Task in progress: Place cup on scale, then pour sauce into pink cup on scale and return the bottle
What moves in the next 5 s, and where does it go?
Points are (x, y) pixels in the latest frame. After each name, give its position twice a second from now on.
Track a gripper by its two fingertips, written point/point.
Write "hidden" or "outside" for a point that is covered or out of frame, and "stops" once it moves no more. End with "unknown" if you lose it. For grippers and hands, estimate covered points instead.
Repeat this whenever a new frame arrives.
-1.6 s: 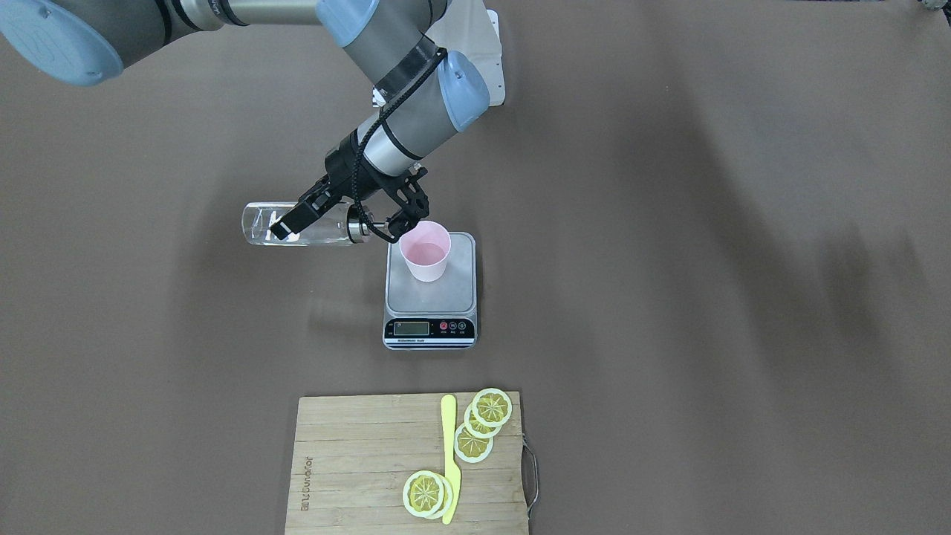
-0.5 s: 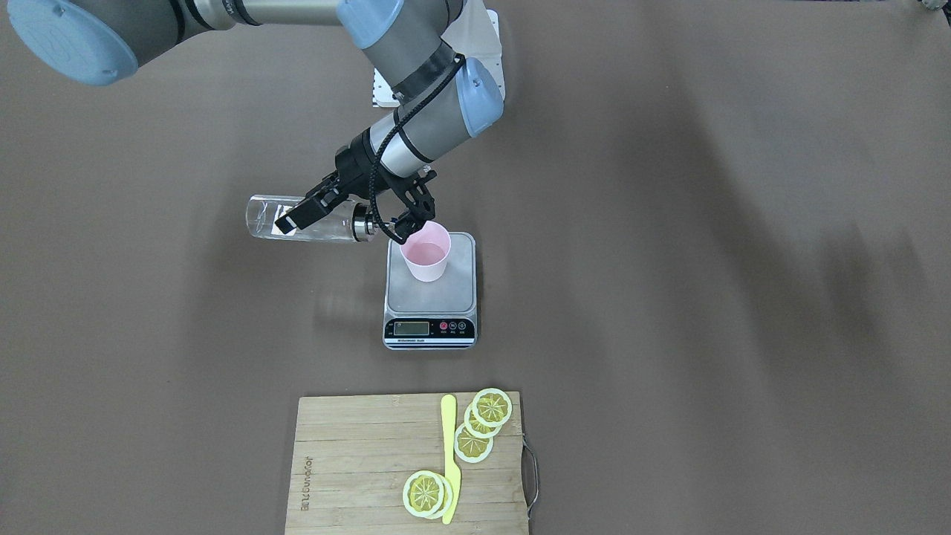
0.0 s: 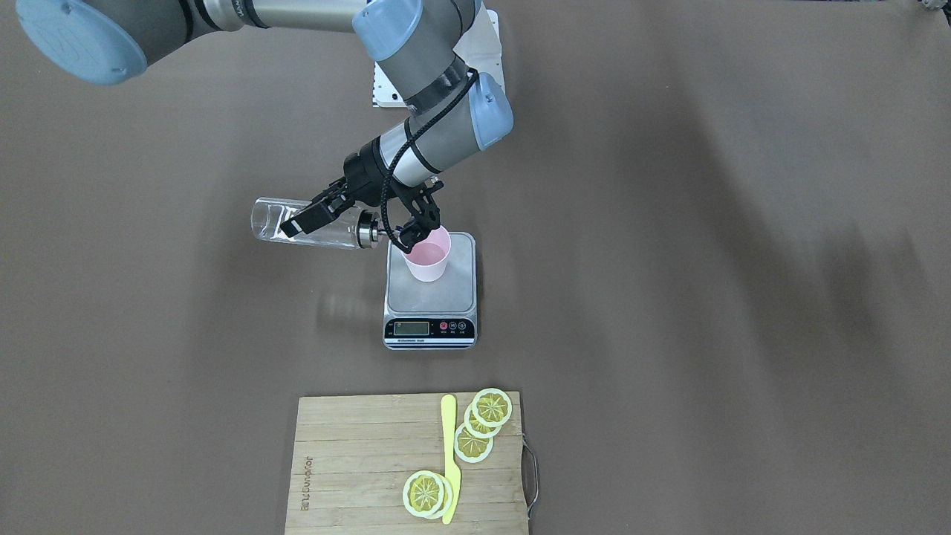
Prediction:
clear glass bottle with metal spout: (314, 224) (315, 218) (317, 212) (322, 211) (327, 210) (331, 209) (329, 202) stops
robot's right gripper: (306, 213)/(286, 231) (306, 211)/(286, 228) (307, 201)/(286, 217) (314, 198)/(294, 214) (317, 197)/(298, 212) (321, 196)/(302, 210) (318, 189)/(299, 203) stops

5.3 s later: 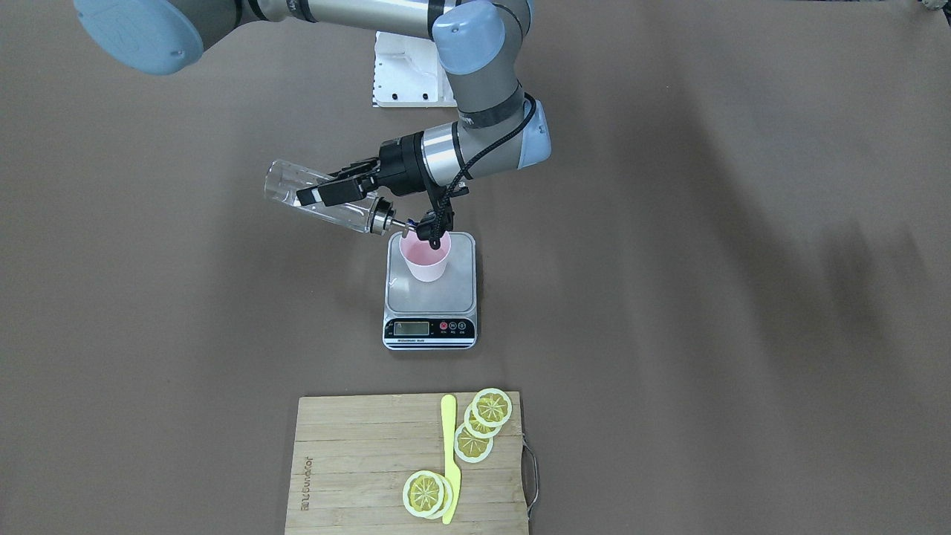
clear glass bottle with metal spout: (328, 199) (328, 197) (327, 195) (327, 193) (327, 192) (328, 192) (329, 192) (325, 191) (308, 190) (291, 189) (268, 196)
robot's right gripper: (317, 185)/(299, 199) (319, 184)/(302, 197) (316, 180)/(298, 193) (318, 178)/(300, 191) (318, 178)/(300, 190) (317, 178)/(299, 190) (318, 179)/(300, 192) (321, 178)/(302, 190) (315, 175)/(295, 189) (291, 179)/(268, 195) (265, 188)/(240, 207)

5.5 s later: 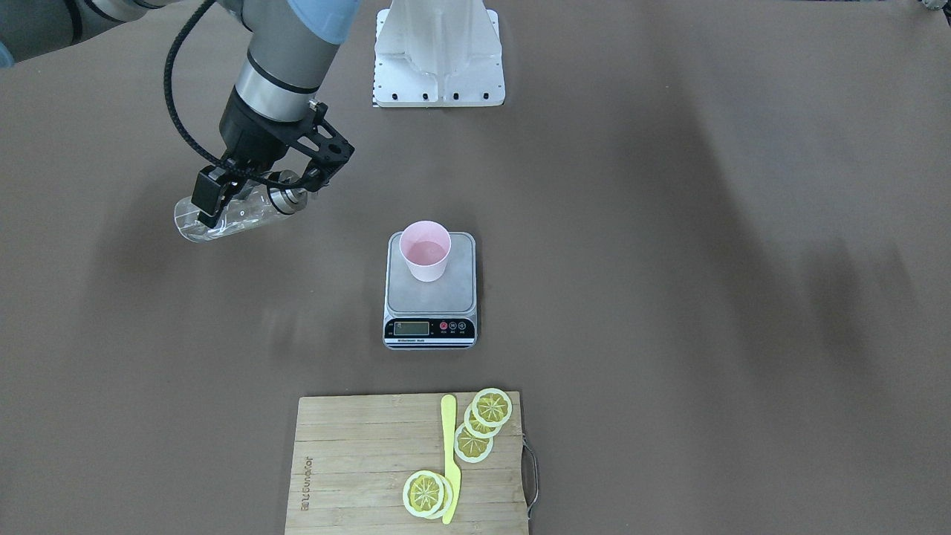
clear glass bottle with metal spout: (239, 210) (225, 226) (210, 233) (199, 242) (193, 254) (188, 266) (166, 272) (143, 278) (129, 286) stops
robot's right gripper: (237, 201)/(209, 223) (222, 220)/(191, 247) (207, 230)/(175, 262) (209, 225)/(182, 260) (203, 236)/(178, 271) (205, 254)/(180, 289) (194, 261)/(168, 295) (168, 269)/(141, 302) (156, 279)/(126, 312) stops

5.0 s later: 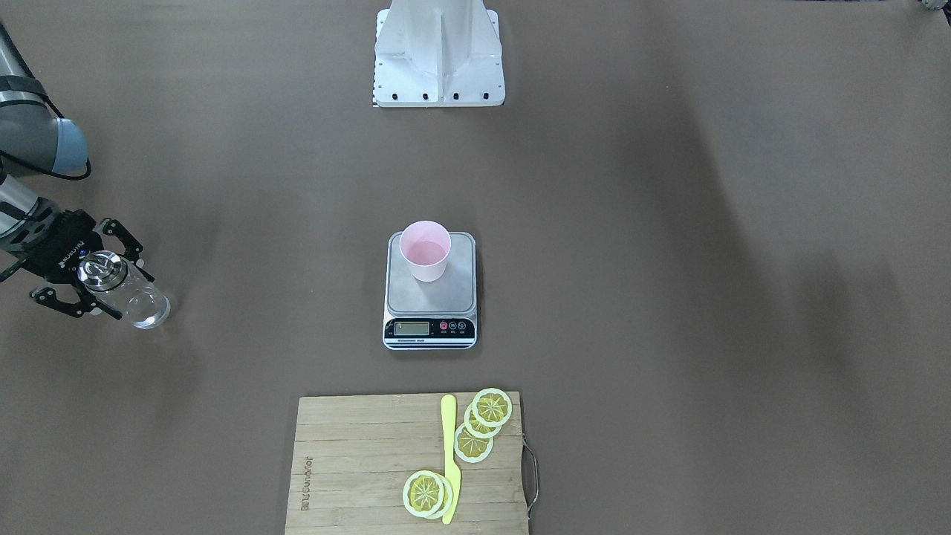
robot's right gripper: (150, 283)/(121, 315) (150, 284)/(121, 316) (152, 285)/(124, 317) (157, 281)/(129, 314) (157, 276)/(125, 315) (158, 270)/(119, 316) (154, 270)/(114, 316) (139, 264)/(98, 310) (103, 256)/(59, 301) (2, 260)/outside outside

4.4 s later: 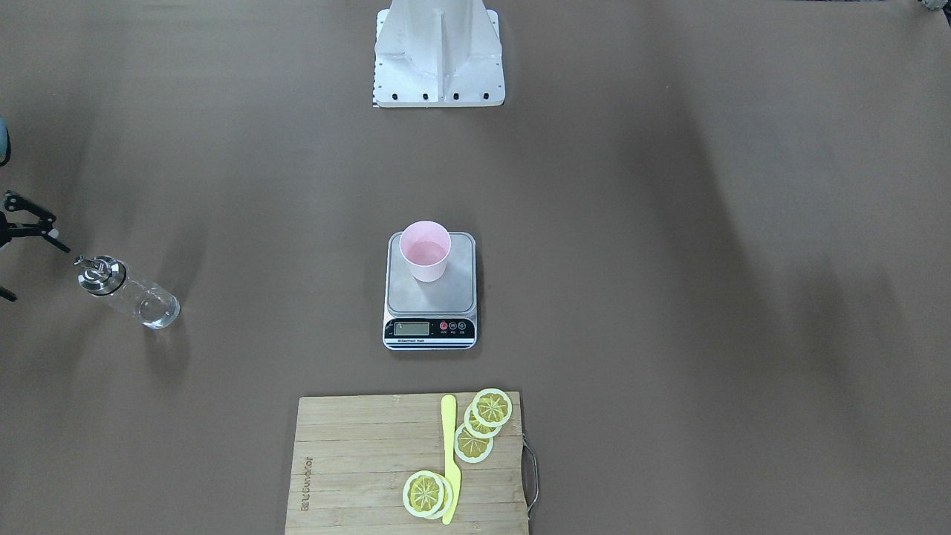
robot's right gripper: (16, 257)/outside outside outside outside outside stops

